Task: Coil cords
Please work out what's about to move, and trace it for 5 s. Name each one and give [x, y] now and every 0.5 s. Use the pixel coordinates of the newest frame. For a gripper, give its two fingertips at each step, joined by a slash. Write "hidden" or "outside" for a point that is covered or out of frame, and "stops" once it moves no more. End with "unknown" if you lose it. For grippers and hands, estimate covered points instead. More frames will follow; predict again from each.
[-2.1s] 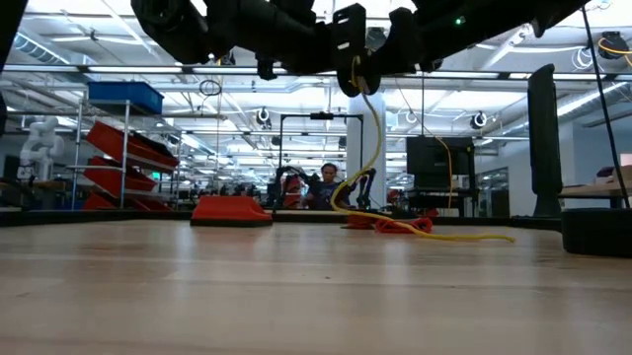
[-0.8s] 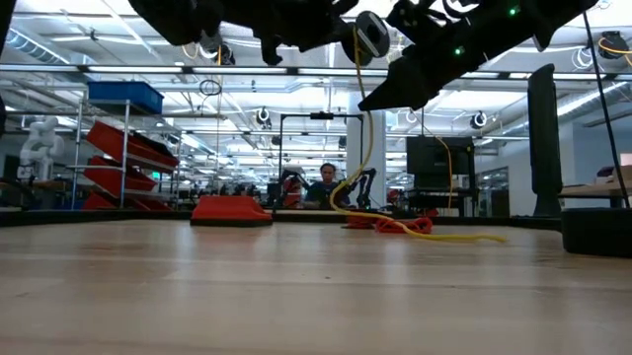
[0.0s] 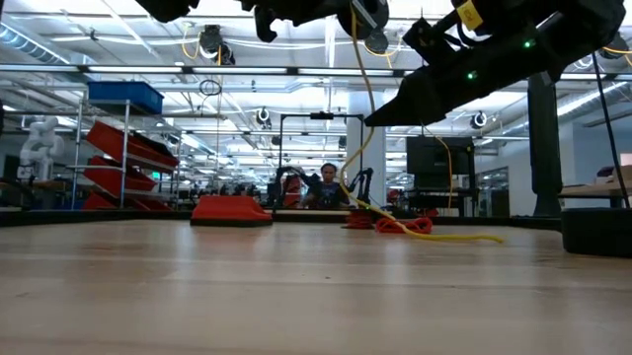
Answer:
black spool: [362, 14] [367, 10] [345, 50] [328, 96] [333, 123] [352, 106] [361, 90] [366, 63] [367, 36] [367, 17] [365, 2]
yellow cord: [379, 166] [381, 165] [378, 178] [381, 182] [379, 180] [376, 184] [374, 179] [378, 170] [382, 159] [381, 150] [381, 145]
robot's left gripper: [346, 3]/[346, 3] outside [335, 29]/[335, 29] [314, 80]/[314, 80] [326, 107]/[326, 107] [342, 90]/[342, 90] [351, 73]/[351, 73] [353, 56]/[353, 56] [349, 24]/[349, 24] [350, 7]/[350, 7] outside
robot's right gripper: [367, 121]/[369, 121] [373, 139]/[373, 138] [371, 137]/[371, 137] [380, 111]/[380, 111] [377, 98]/[377, 98] [355, 95]/[355, 95] [347, 111]/[347, 111] [355, 109]/[355, 109] [347, 100]/[349, 100] [351, 114]/[353, 113] [353, 120]/[355, 119]

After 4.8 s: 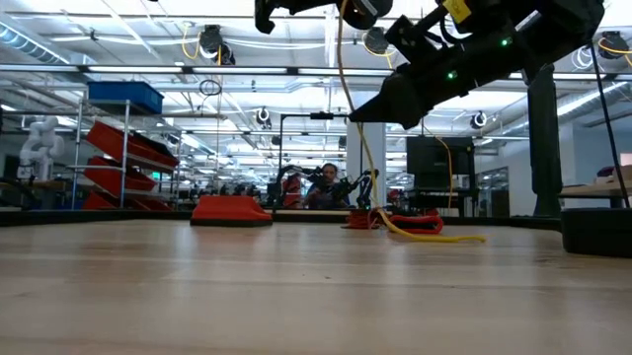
black spool: [363, 2] [365, 4] [345, 34] [316, 89] [325, 115] [346, 117] [356, 103] [363, 87] [364, 60] [374, 58] [362, 31]
yellow cord: [380, 145] [381, 146] [386, 165] [389, 172] [389, 171] [376, 162] [367, 161] [365, 153] [378, 127] [378, 125] [365, 106]
robot's left gripper: outside outside [331, 22]/[331, 22] [305, 76]/[305, 76] [318, 104]/[318, 104] [337, 102]/[337, 102] [347, 92]/[347, 92] [350, 77]/[350, 77] [348, 54]/[348, 54] [359, 51]/[359, 51] [346, 16]/[346, 16]
robot's right gripper: [352, 117]/[353, 116] [358, 130]/[358, 130] [370, 152]/[370, 152] [371, 120]/[371, 120] [367, 106]/[367, 106] [353, 99]/[353, 99] [344, 112]/[344, 112] [350, 109]/[350, 109] [346, 116]/[348, 115] [342, 125]/[343, 124] [341, 117]/[340, 118]

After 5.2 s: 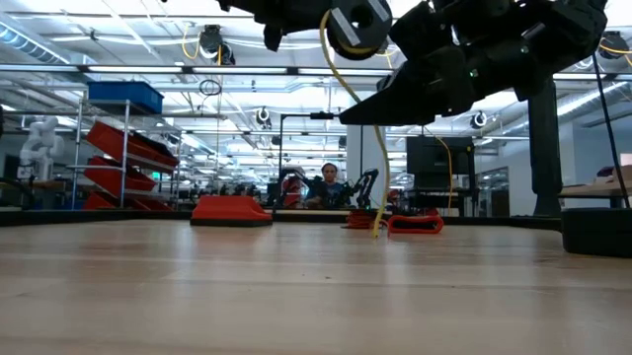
black spool: [358, 27] [356, 31] [353, 35] [322, 90] [299, 125] [302, 144] [311, 150] [328, 111] [347, 97] [360, 85] [355, 89]
yellow cord: [362, 104] [361, 113] [361, 121] [360, 152] [358, 166] [354, 166] [350, 158] [350, 128] [359, 122] [368, 119] [374, 132]
robot's left gripper: [346, 19]/[346, 19] [346, 20]/[346, 20] [345, 20]/[345, 20] [314, 83]/[314, 83] [297, 104]/[297, 104] [281, 139]/[281, 139] [310, 130]/[310, 130] [319, 96]/[319, 96] [337, 76]/[337, 76] [349, 75]/[349, 75] [344, 73]/[344, 73]
robot's right gripper: [343, 116]/[341, 117] [348, 118]/[346, 119] [347, 131]/[347, 131] [358, 161]/[358, 161] [366, 173]/[366, 173] [354, 153]/[354, 153] [332, 117]/[332, 117] [328, 87]/[328, 87] [331, 102]/[331, 102] [345, 109]/[345, 109] [353, 129]/[355, 128]

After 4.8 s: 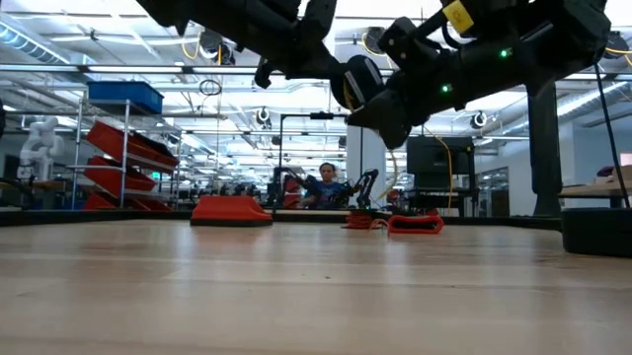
black spool: [357, 83] [354, 99] [344, 118] [337, 128] [346, 114] [361, 88] [374, 58] [372, 57] [346, 85] [325, 108] [319, 119]
yellow cord: [371, 124] [377, 144] [338, 153] [290, 154] [294, 136] [315, 111] [329, 84] [325, 99] [330, 122] [335, 136] [338, 132]
robot's left gripper: [343, 73]/[343, 73] [341, 90]/[341, 90] [333, 108]/[333, 108] [328, 116]/[328, 116] [332, 111]/[332, 111] [351, 75]/[351, 75] [361, 44]/[361, 44] [361, 44]/[361, 44] [340, 62]/[340, 62] [319, 91]/[319, 91] [304, 107]/[304, 107]
robot's right gripper: [351, 121]/[351, 120] [355, 143]/[356, 141] [362, 159]/[362, 157] [358, 181]/[358, 180] [348, 197]/[347, 197] [305, 130]/[305, 138] [287, 104]/[288, 114] [289, 123]/[289, 123] [329, 178]/[329, 178] [337, 154]/[337, 154] [351, 134]/[351, 134]

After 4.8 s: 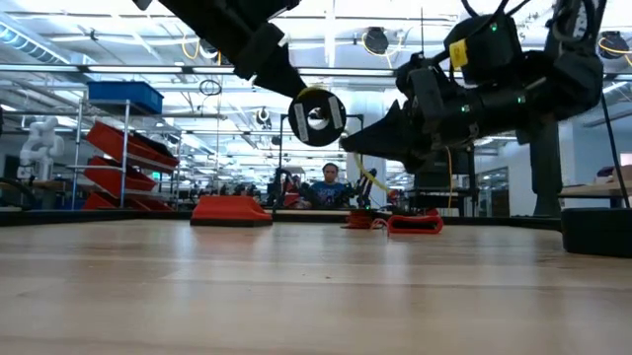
black spool: [317, 117] [321, 122] [325, 126] [342, 104] [354, 104] [357, 115] [354, 115] [350, 115] [346, 116] [348, 119] [351, 114]
yellow cord: [338, 135] [338, 128] [338, 121] [340, 114] [349, 119] [355, 134] [354, 139] [337, 127] [311, 113] [310, 137] [313, 151]
robot's left gripper: [311, 100]/[311, 100] [304, 111]/[304, 111] [319, 110]/[319, 110] [330, 86]/[330, 86] [346, 92]/[346, 92] [341, 108]/[341, 108] [336, 109]/[336, 109] [332, 115]/[332, 115] [323, 123]/[323, 123] [321, 126]/[321, 126] [337, 107]/[337, 107]
robot's right gripper: [345, 144]/[345, 144] [350, 113]/[350, 113] [331, 93]/[331, 93] [323, 105]/[323, 105] [336, 114]/[336, 114] [343, 139]/[344, 138] [350, 154]/[352, 151] [356, 164]/[357, 160] [357, 149]/[358, 148] [360, 150]/[360, 150] [373, 175]/[374, 175]

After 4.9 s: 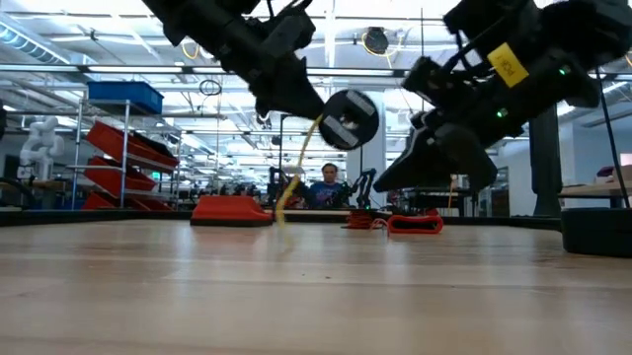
black spool: [349, 120] [360, 89] [372, 58] [364, 69] [351, 90] [341, 104] [336, 108] [331, 111] [328, 112] [325, 114] [320, 119]
yellow cord: [309, 157] [329, 129] [349, 102] [351, 101] [350, 106] [354, 106] [367, 100] [380, 93] [390, 84] [401, 76] [411, 79]
robot's left gripper: [330, 118]/[330, 118] [352, 71]/[352, 71] [354, 58]/[354, 58] [356, 50]/[356, 50] [344, 72]/[344, 72] [327, 97]/[327, 97] [328, 92]/[328, 92] [314, 107]/[314, 107] [312, 106]/[312, 106] [322, 88]/[322, 88] [303, 113]/[303, 113]
robot's right gripper: [376, 186]/[376, 185] [357, 130]/[358, 131] [347, 114]/[350, 117] [338, 98]/[341, 102] [337, 93]/[337, 94] [345, 106]/[345, 106] [353, 149]/[353, 149] [362, 41]/[362, 41] [406, 91]/[406, 91] [418, 105]/[418, 105] outside

